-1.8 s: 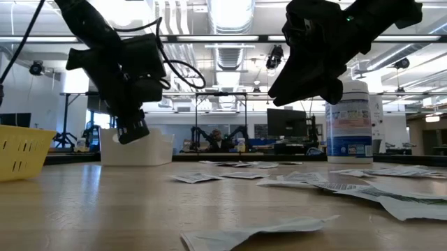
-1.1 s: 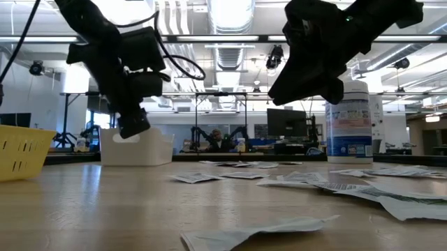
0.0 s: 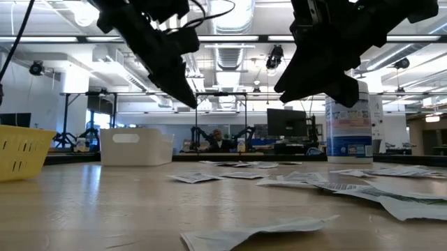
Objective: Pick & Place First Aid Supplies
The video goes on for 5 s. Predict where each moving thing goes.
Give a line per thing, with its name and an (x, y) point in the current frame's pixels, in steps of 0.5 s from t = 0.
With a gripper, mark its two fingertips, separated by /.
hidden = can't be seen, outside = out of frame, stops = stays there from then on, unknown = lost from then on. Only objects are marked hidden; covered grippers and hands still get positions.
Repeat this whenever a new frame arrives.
robot's left gripper: (194, 104)/(195, 103) (207, 93)/(206, 91) (206, 93)/(205, 88) (229, 129)/(231, 127) (220, 161)/(223, 161) (212, 170)/(214, 171) (204, 177)/(206, 179) (201, 181)/(204, 181) (192, 188)/(196, 189) (204, 173)/(205, 175) (216, 160)/(216, 160)
robot's right gripper: (277, 93)/(281, 100) (276, 91)/(281, 100) (265, 87)/(271, 98) (264, 88)/(269, 97) (256, 130)/(262, 136) (250, 161)/(259, 166) (248, 167)/(263, 177) (251, 169)/(268, 180) (261, 176)/(278, 186) stops

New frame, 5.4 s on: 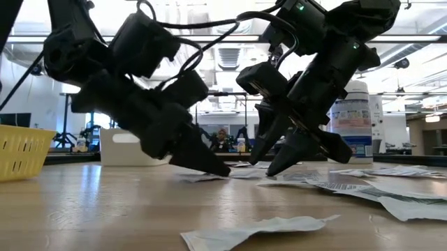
white printed sachet: (244, 175) (244, 172) (244, 170) (243, 168) (242, 166) (275, 146) (302, 130) hidden hidden hidden hidden
robot's left gripper: (224, 173)/(224, 173) (221, 177)/(221, 177) (219, 179)/(219, 179) (222, 176)/(222, 176) (224, 175)/(224, 175) (226, 161)/(228, 161) (225, 138)/(226, 138) (218, 125)/(218, 125) (219, 124)/(220, 124) (226, 115)/(227, 115) (230, 110)/(231, 110)
robot's right gripper: (260, 176)/(275, 185) (254, 172)/(270, 183) (245, 167)/(258, 177) (240, 162)/(245, 166) (242, 162)/(242, 162) (259, 157)/(259, 157) (315, 117)/(315, 117) (418, 83)/(418, 83) outside outside outside

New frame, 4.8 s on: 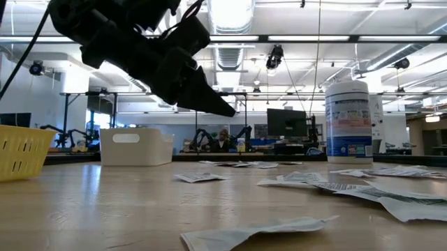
wrapped adhesive bandage: (285, 183) (285, 183) (285, 183) (285, 183) (285, 183) (285, 183) (284, 183) (275, 182) (245, 180) (238, 179) (238, 177)
small white printed packet: (200, 178) (200, 178) (200, 178) (200, 178) (200, 178) (200, 178) (200, 178) (199, 178) (194, 178) (192, 177) (190, 177)
robot's left gripper: (230, 110)/(231, 111) (230, 110)/(231, 110) (232, 110)/(231, 109) (226, 110)/(223, 107) (243, 118)/(241, 116) (262, 124)/(262, 124) (267, 174)/(267, 174) (253, 188)/(253, 188) (216, 202)/(216, 202) (210, 193)/(210, 193) (213, 192)/(213, 192)
robot's right gripper: outside outside outside (440, 71)/outside (324, 98)/(332, 110) (307, 113)/(309, 117) (304, 114)/(307, 117) (299, 118)/(301, 121) (281, 97)/(282, 100) (255, 113)/(257, 116) (257, 124)/(258, 126)

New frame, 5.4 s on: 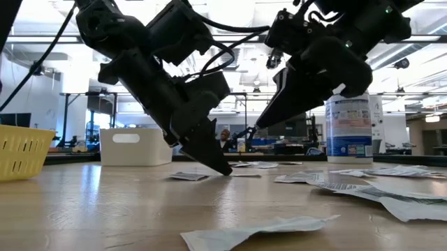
wrapped adhesive bandage: (237, 176) (237, 176) (237, 176) (236, 175) (235, 173) (231, 170) (232, 168) (234, 168) (235, 167) (233, 169) (232, 172)
robot's left gripper: (213, 197)/(213, 197) (217, 187)/(217, 187) (217, 187)/(217, 187) (216, 188)/(216, 188) (212, 192)/(212, 192) (209, 200)/(209, 200) (207, 203)/(207, 203) (207, 203)/(207, 203) (215, 180)/(215, 180) stops
robot's right gripper: (259, 126)/(259, 125) (283, 142)/(276, 138) (261, 168)/(255, 160) (253, 188)/(250, 179) (264, 185)/(260, 177) (249, 180)/(246, 173) (248, 170)/(245, 163) (252, 173)/(252, 173) (254, 173)/(254, 173) (253, 173)/(252, 170) (247, 171)/(243, 162)

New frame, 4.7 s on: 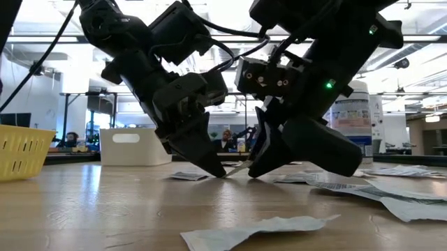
wrapped adhesive bandage: (233, 169) (231, 174) (231, 174) (231, 174) (230, 174) (229, 174) (230, 174) (232, 169) (238, 147) (236, 132) (223, 139)
robot's left gripper: (214, 179)/(214, 179) (214, 179)/(214, 179) (214, 179)/(214, 179) (212, 180)/(212, 180) (213, 179)/(213, 179) (214, 179)/(214, 179) (214, 176)/(214, 176) (217, 172)/(217, 170) (223, 135)/(220, 132) (226, 130)/(223, 129) (225, 129)/(225, 129)
robot's right gripper: (252, 174)/(250, 166) (244, 169)/(240, 160) (245, 180)/(242, 172) (250, 180)/(246, 170) (241, 178)/(238, 169) (238, 178)/(237, 177) (237, 172)/(237, 172) (243, 167)/(243, 167) (254, 145)/(254, 145) (254, 122)/(254, 122) (254, 123)/(254, 123)

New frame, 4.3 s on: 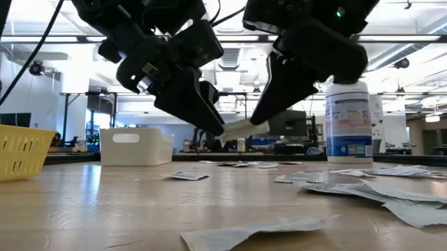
wrapped adhesive bandage: (242, 130) (229, 136) (216, 143) (196, 144) (107, 100) (36, 100) hidden hidden hidden hidden hidden
robot's left gripper: (224, 131)/(219, 129) (226, 129)/(224, 128) (222, 132)/(222, 132) (176, 139)/(176, 139) (92, 95)/(92, 95) (20, 92)/(20, 92) outside outside outside outside (101, 54)/(90, 47)
robot's right gripper: (254, 123)/(254, 123) (254, 123)/(254, 123) (251, 122)/(251, 122) (272, 102)/(275, 102) (281, 101)/(283, 101) (285, 107)/(287, 106) (284, 106)/(287, 106) (285, 105)/(288, 106) (296, 120)/(298, 120) (304, 133)/(308, 133) (287, 125)/(291, 126)

